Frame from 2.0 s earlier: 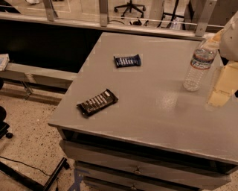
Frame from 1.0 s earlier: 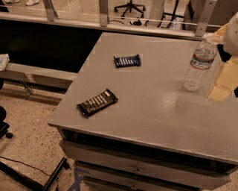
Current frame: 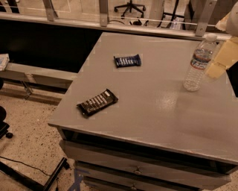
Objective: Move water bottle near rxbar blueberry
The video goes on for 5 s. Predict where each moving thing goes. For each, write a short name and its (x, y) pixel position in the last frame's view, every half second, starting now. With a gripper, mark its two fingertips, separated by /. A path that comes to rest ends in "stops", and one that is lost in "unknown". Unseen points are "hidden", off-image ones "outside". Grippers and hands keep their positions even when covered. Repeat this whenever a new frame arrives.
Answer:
clear plastic water bottle: (200, 63) (200, 63) (200, 63) (200, 63) (200, 63) (200, 63) (200, 63) (200, 63) (199, 60) (190, 55) (176, 52)
robot gripper with yellow fingers: (208, 79)/(210, 32) (204, 75)/(210, 33) (201, 71)/(211, 35) (195, 69)/(208, 38) (191, 67)/(205, 39) (190, 66)/(203, 40) (191, 65)/(202, 43) (193, 62)/(201, 48) (192, 57)/(199, 47) (183, 52)/(190, 42) (168, 50)/(176, 40)

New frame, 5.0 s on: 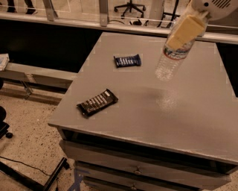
clear plastic water bottle: (176, 52) (159, 50) (145, 50) (132, 51) (130, 50) (131, 48) (133, 48) (130, 50) stops
robot gripper with yellow fingers: (168, 50)/(176, 40) (152, 49)/(160, 38) (138, 49)/(146, 38) (125, 50)/(134, 39) (122, 49)/(131, 39) (124, 47)/(133, 38) (125, 48)/(135, 38) (121, 49)/(133, 40) stops

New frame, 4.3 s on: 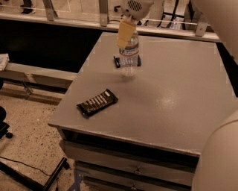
robot gripper with yellow fingers: (121, 50)/(132, 41) (121, 50)/(133, 41) (122, 50)/(133, 41) (122, 50)/(134, 41) (123, 52)/(136, 38) (123, 54)/(137, 36) (128, 52)/(142, 32) (135, 49)/(149, 27) (149, 45)/(160, 22) (163, 46)/(170, 22) (175, 51)/(182, 25)

